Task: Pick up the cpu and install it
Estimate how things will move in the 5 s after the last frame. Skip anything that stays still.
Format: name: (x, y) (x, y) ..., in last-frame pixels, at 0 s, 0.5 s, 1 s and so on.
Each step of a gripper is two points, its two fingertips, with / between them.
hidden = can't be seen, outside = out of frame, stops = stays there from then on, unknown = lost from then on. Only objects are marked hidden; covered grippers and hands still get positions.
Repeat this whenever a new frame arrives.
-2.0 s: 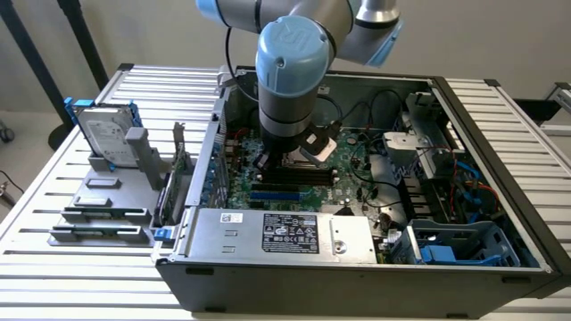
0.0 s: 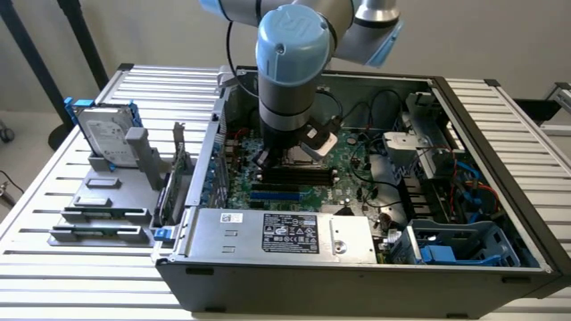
gripper: (280, 163)/(280, 163) (279, 159)/(280, 159) (278, 153)/(278, 153) (277, 149)/(277, 149) (276, 147)/(276, 146) stops

